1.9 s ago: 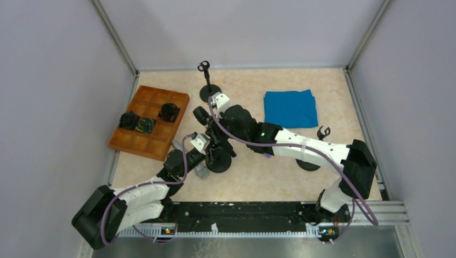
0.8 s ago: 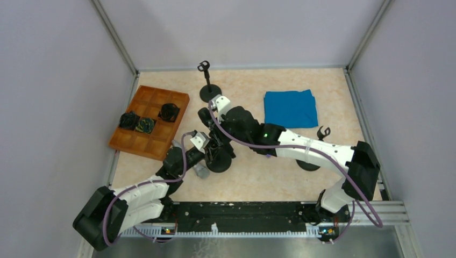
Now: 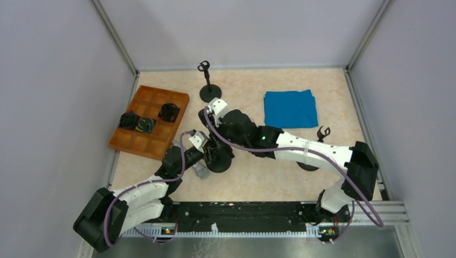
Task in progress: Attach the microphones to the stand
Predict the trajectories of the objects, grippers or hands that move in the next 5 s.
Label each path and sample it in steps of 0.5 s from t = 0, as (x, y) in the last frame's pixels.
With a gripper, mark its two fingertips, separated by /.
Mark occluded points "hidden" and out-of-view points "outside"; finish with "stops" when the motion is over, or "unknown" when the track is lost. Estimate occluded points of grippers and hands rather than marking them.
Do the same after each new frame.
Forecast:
black microphone: (217, 135) (217, 135) (216, 133) (208, 123) (205, 109) (217, 83) (232, 59) (247, 63) (254, 68) stops
black microphone stand: (218, 153) (218, 153) (217, 152) (213, 145) (212, 135) (223, 108) (235, 84) (247, 87) (253, 93) stops
robot's left gripper: (219, 138)/(222, 142) (219, 139)/(222, 142) (217, 137)/(220, 140) (212, 133)/(216, 136) (207, 119)/(212, 121) (213, 96)/(218, 98) (234, 66)/(239, 68) (249, 74)/(253, 77) (251, 75)/(260, 81) (244, 77)/(258, 87) (228, 78)/(246, 86)
robot's right gripper: (212, 140)/(217, 135) (211, 138)/(216, 133) (213, 145)/(223, 137) (227, 148)/(238, 138) (236, 149)/(247, 140) (250, 145)/(262, 138) (260, 145)/(271, 138) (262, 146)/(274, 139) (263, 147)/(274, 140) (264, 146)/(276, 140) (267, 142)/(278, 136)

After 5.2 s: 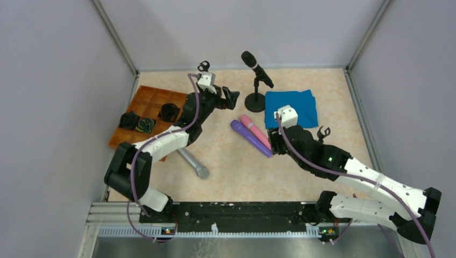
black microphone stand: (313, 152) (313, 152) (313, 152) (313, 152) (313, 152) (313, 152) (313, 153) (310, 159) (285, 170) (253, 169) (233, 150)
robot's left gripper: (221, 88)/(239, 92) (210, 117)/(227, 119) (232, 125)/(247, 133) (290, 132)/(302, 148) (313, 135)/(325, 152) (321, 137)/(331, 150) (323, 143)/(327, 148) (322, 152)/(324, 158) (295, 162)/(297, 168) (260, 157)/(263, 163) (238, 139)/(242, 143)
robot's right gripper: (270, 138)/(280, 133) (273, 130)/(285, 127) (291, 110)/(305, 111) (297, 107)/(312, 107) (304, 110)/(319, 110) (306, 113)/(321, 112) (306, 114)/(321, 114) (305, 115)/(320, 114) (305, 110)/(319, 109) (294, 115)/(307, 113) (289, 119)/(302, 116)

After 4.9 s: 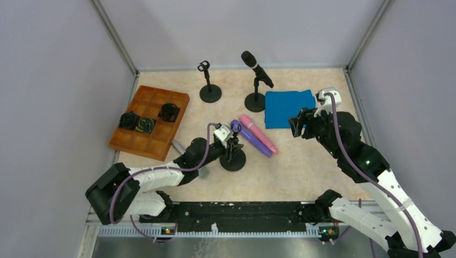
black microphone stand: (234, 151) (231, 144) (229, 140) stops
silver microphone: (191, 160) (191, 160) (191, 160) (191, 160) (191, 160) (191, 160) (191, 160) (192, 160) (192, 147) (191, 124) (203, 97)
robot's left gripper: (239, 140)/(243, 145) (234, 133)/(238, 137) (233, 127)/(239, 133) (226, 125)/(238, 136) (215, 139)/(227, 147) (188, 156)/(205, 150) (182, 165)/(198, 158) (189, 161)/(195, 159) (191, 150)/(198, 147) (191, 127)/(198, 126) (204, 97)/(211, 101)
robot's right gripper: (290, 118)/(303, 116) (285, 122)/(298, 119) (283, 124)/(296, 121) (282, 125)/(294, 122) (280, 126)/(292, 123) (279, 127)/(291, 124) (279, 128)/(291, 125) (280, 128)/(292, 124) (280, 127)/(292, 124) (279, 126)/(291, 122) (265, 120)/(275, 115)

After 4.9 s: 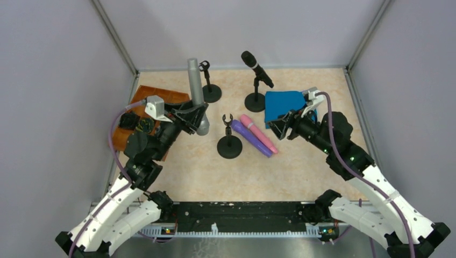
silver microphone: (198, 98) (230, 93) (246, 98) (249, 100) (249, 101) (250, 106) (250, 114) (251, 117) (243, 115) (233, 100) (234, 91)
robot's left gripper: (201, 99)/(208, 102) (233, 95)/(237, 101) (249, 101)/(252, 107) (253, 102)/(256, 109) (252, 101)/(257, 110) (243, 96)/(253, 111) (245, 94)/(254, 108) (251, 99)/(255, 106) (240, 97)/(246, 104) (215, 83)/(221, 88) (218, 77)/(224, 80)
robot's right gripper: (267, 121)/(277, 116) (255, 123)/(259, 114) (243, 125)/(247, 115) (238, 121)/(241, 114) (238, 120)/(240, 113) (249, 124)/(254, 117) (254, 132)/(258, 124) (254, 133)/(258, 124) (261, 121)/(273, 106) (268, 98)/(271, 99) (262, 87)/(258, 94)

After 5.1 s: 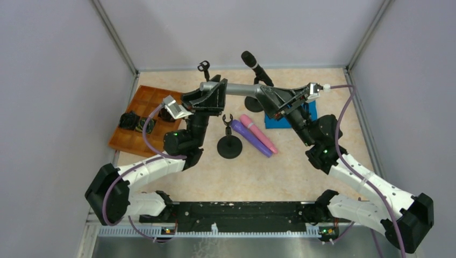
silver microphone: (236, 90) (239, 89) (242, 90) (244, 94) (254, 92) (264, 90) (267, 97) (265, 103) stops
robot's left gripper: (219, 76)/(225, 79) (223, 74)/(228, 77) (226, 77)/(231, 81) (226, 89)/(230, 94) (216, 92)/(226, 105) (218, 96)/(233, 114) (243, 103)/(254, 126) (257, 115)/(262, 131) (259, 118)/(262, 126) stops
robot's right gripper: (262, 87)/(257, 94) (254, 88)/(249, 97) (249, 88)/(245, 97) (249, 86)/(246, 90) (256, 82)/(253, 85) (266, 85)/(268, 86) (260, 95)/(263, 92) (254, 108)/(257, 104) (254, 107)/(257, 100) (255, 102)/(259, 95) (254, 101)/(257, 96)

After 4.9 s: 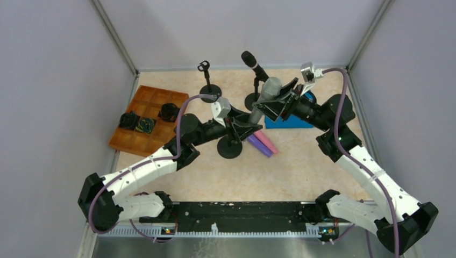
black microphone stand: (229, 140) (229, 140) (229, 140) (229, 140) (229, 140) (229, 140) (231, 143) (233, 148) (230, 151) (228, 147) (228, 143)
silver microphone: (264, 103) (266, 103) (277, 102) (279, 107) (279, 109) (281, 110) (281, 110) (280, 111) (278, 113) stops
robot's left gripper: (259, 118)/(263, 126) (257, 116)/(263, 129) (221, 112)/(238, 124) (209, 134)/(225, 139) (220, 131)/(232, 138) (228, 126)/(238, 134) (234, 126)/(239, 132) (236, 127)/(239, 130) (233, 132)/(236, 135) (229, 126)/(234, 128) (217, 130)/(235, 135)
robot's right gripper: (254, 102)/(258, 95) (255, 102)/(257, 98) (271, 95)/(276, 92) (271, 100)/(276, 97) (273, 102)/(278, 99) (274, 103)/(279, 100) (274, 103)/(279, 100) (273, 104)/(278, 101) (271, 106)/(275, 102) stops

